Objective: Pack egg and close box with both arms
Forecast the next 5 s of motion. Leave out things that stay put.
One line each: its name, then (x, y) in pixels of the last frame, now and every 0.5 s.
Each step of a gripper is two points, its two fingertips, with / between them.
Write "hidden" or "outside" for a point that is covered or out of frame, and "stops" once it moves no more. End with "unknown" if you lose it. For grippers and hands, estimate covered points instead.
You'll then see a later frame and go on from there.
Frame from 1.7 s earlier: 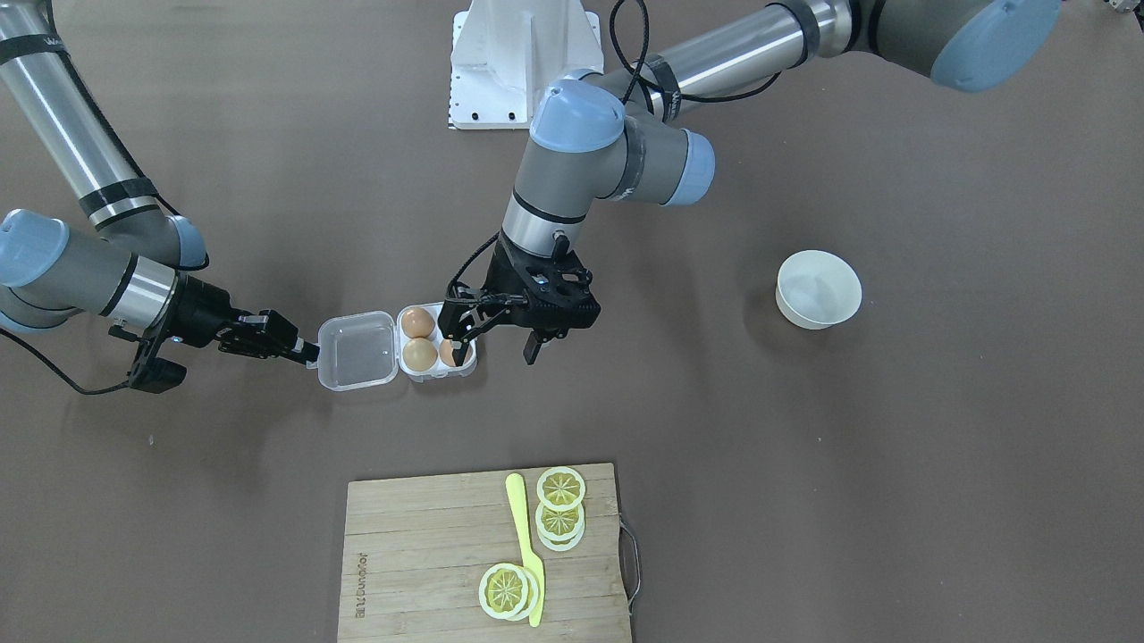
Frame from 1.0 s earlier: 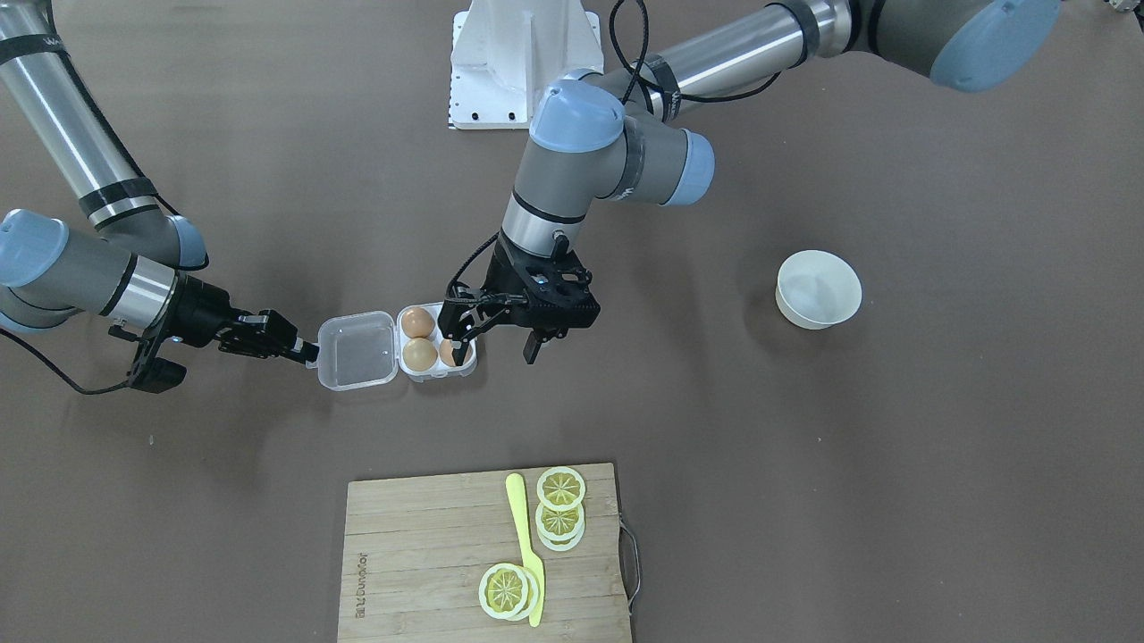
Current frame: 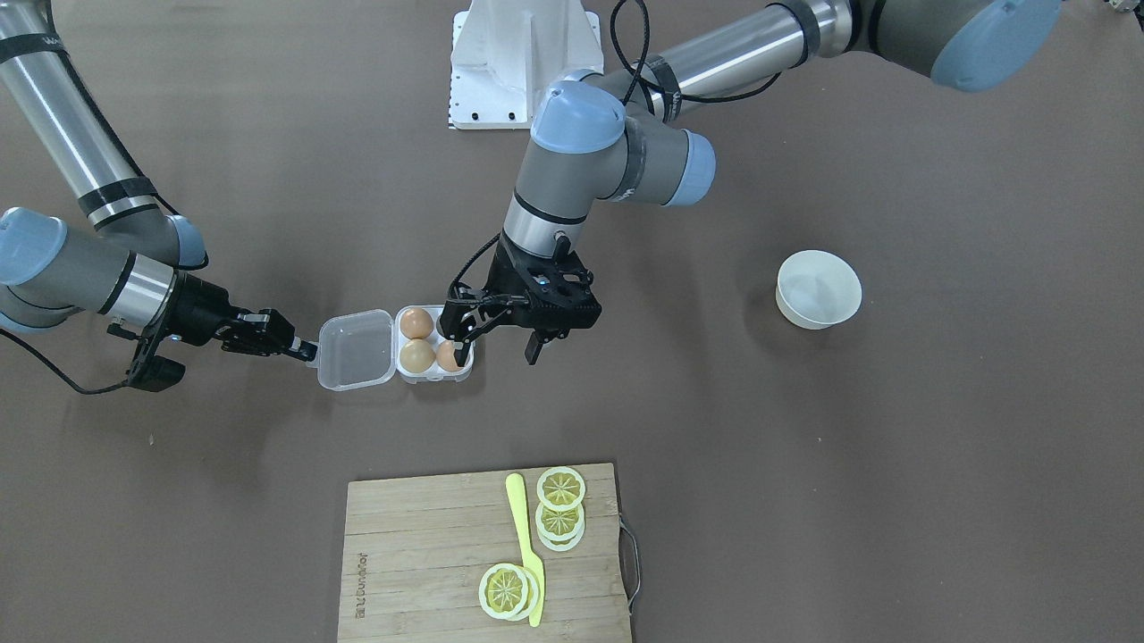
robot's left gripper: (526, 362)/(461, 362) (532, 363)/(470, 364) (509, 368)/(493, 369) (506, 369)/(506, 369) (502, 358)/(502, 358) (498, 348)/(498, 348) (490, 349)/(490, 349) (485, 354)/(485, 354) (482, 354)/(482, 354) stops

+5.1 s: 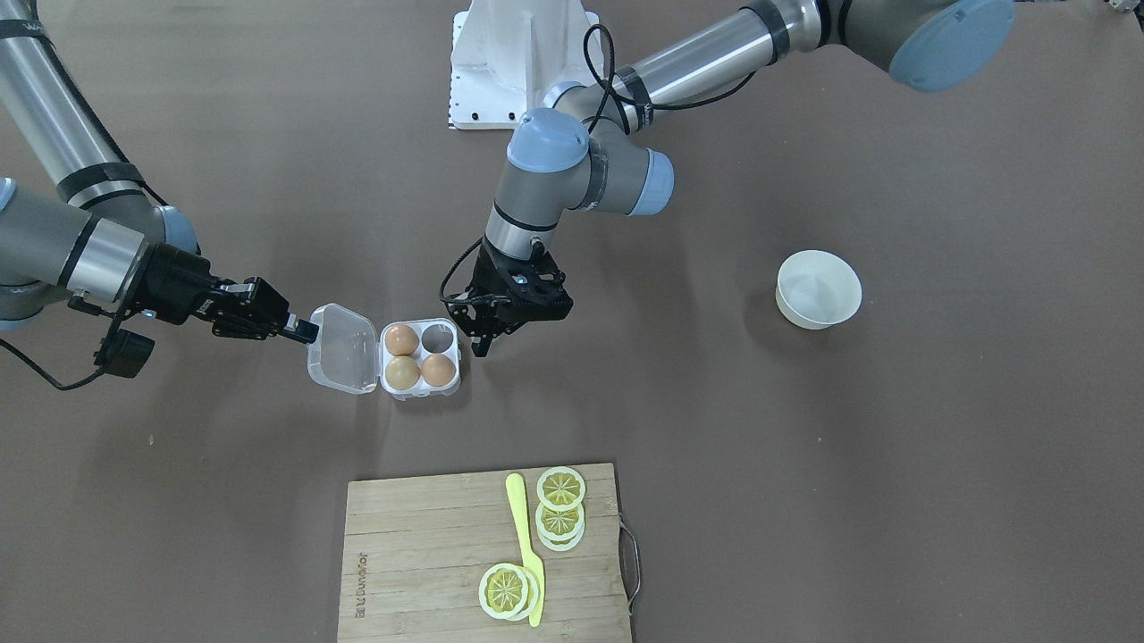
robot's right gripper: (317, 334)/(316, 335) (321, 332)/(320, 333) (322, 331)/(321, 332) (327, 327)/(326, 327) (340, 324)/(339, 325) (364, 320)/(364, 320) (378, 316)/(377, 317) (386, 312)/(385, 313) (388, 312)/(388, 313) (396, 312)/(395, 313) (404, 311)/(399, 315)

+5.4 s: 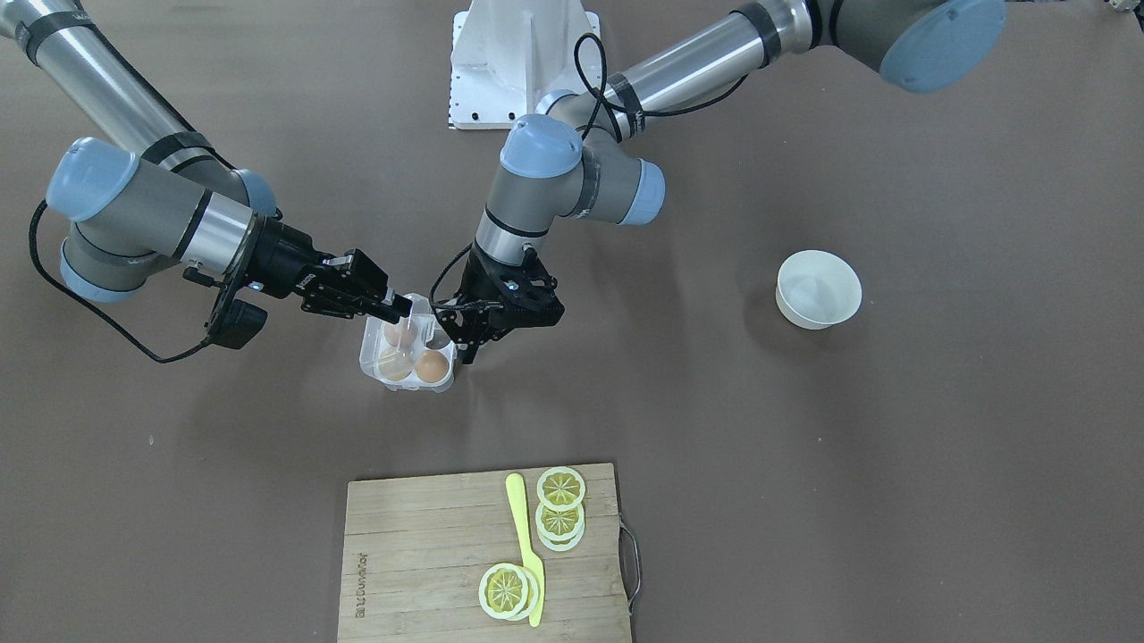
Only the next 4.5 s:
robot's left gripper: (464, 360)/(464, 360) (476, 368)/(476, 368) (543, 366)/(518, 367) (654, 336)/(592, 339) (806, 299)/(738, 305) (1087, 263)/(989, 272) outside/(1111, 229) outside outside outside
robot's right gripper: (406, 310)/(396, 317) (412, 307)/(399, 316) (427, 281)/(393, 303) (372, 263)/(338, 285) (167, 309)/(128, 329) outside outside outside outside outside

